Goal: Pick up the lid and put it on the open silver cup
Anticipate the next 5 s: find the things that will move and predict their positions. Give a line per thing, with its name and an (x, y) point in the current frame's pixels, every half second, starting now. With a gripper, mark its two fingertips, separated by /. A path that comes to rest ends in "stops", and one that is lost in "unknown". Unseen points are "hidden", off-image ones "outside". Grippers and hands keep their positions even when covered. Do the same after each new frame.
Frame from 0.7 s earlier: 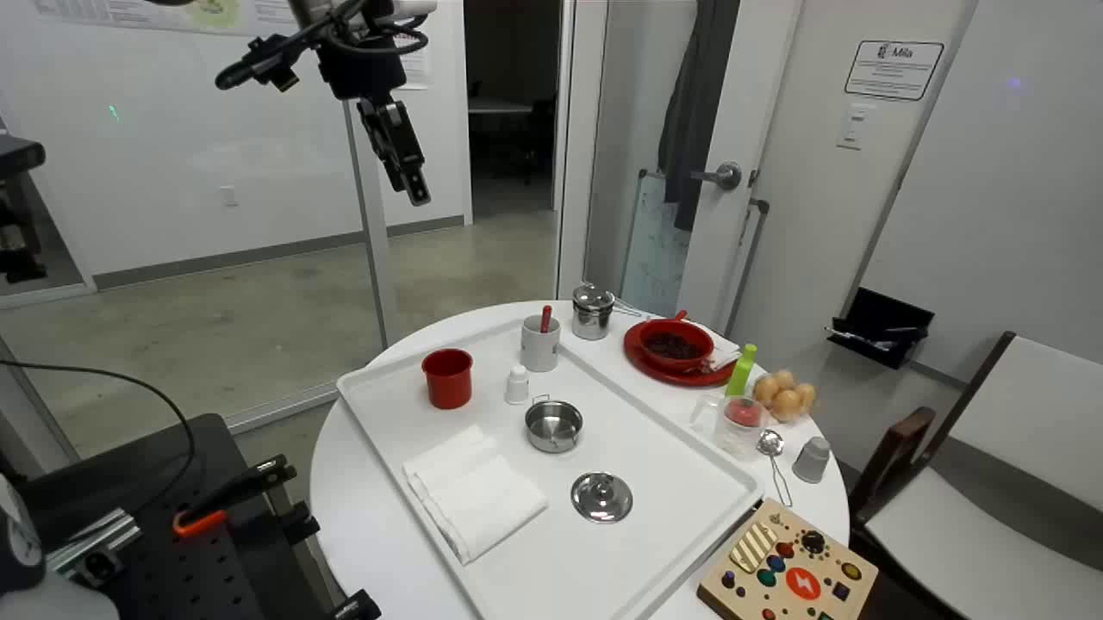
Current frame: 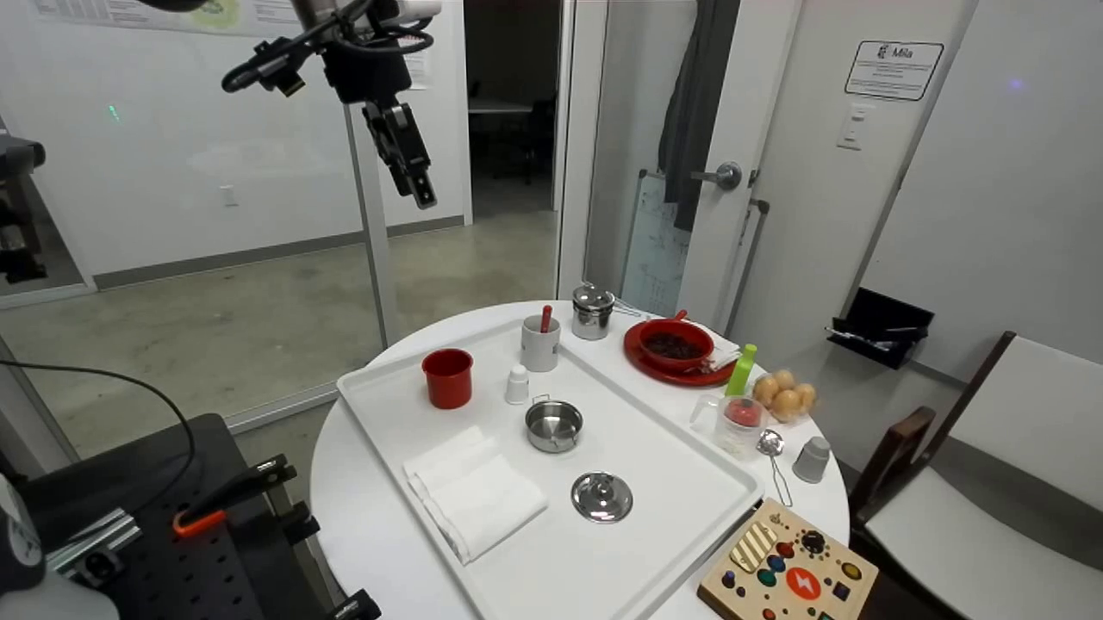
gripper: (433, 205)/(414, 193) (505, 252)/(484, 241) (551, 325)/(532, 305) (554, 368)/(536, 346) (554, 363)/(534, 347) (582, 430)/(558, 408) (583, 449)/(551, 419) (582, 448)/(548, 419) (591, 485)/(555, 450) (613, 510)/(575, 473) (605, 486)/(588, 471)

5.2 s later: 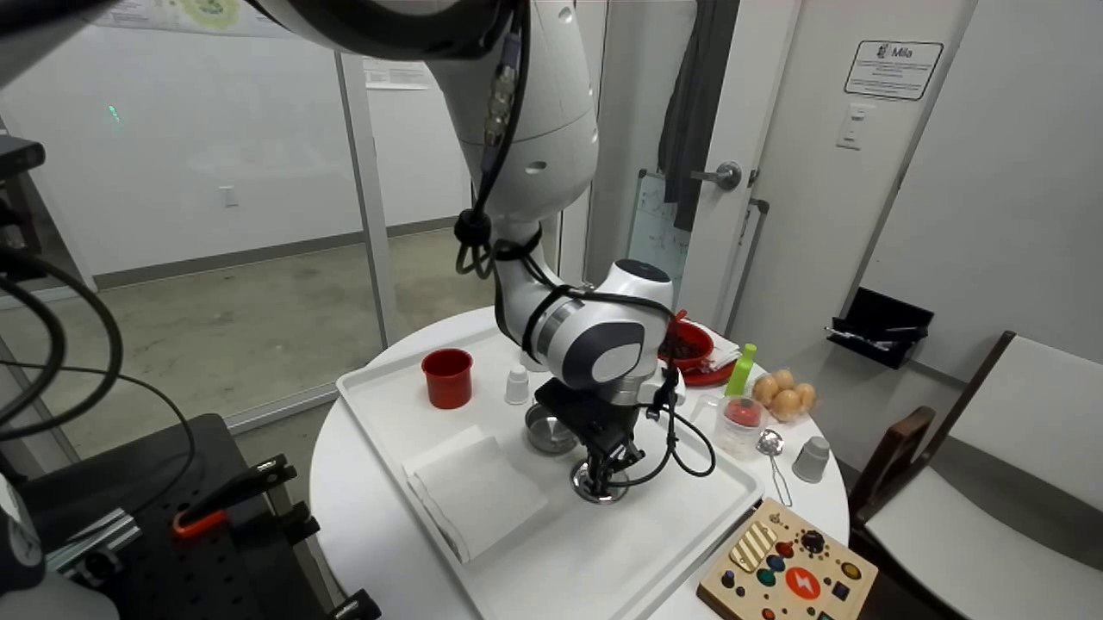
silver lid with knob: (600, 480) (590, 450) (580, 419) (571, 394) (562, 392) (554, 389) (555, 406) (553, 418) stops
gripper: (602, 479)/(594, 472) (600, 468)/(592, 461) (600, 429)/(592, 422) (569, 384)/(561, 379) (549, 368)/(540, 364) (556, 386)/(548, 382) (559, 402)/(551, 397) (555, 418)/(547, 413) (561, 422)/(536, 406) (566, 409)/(528, 384) (565, 389)/(526, 360)

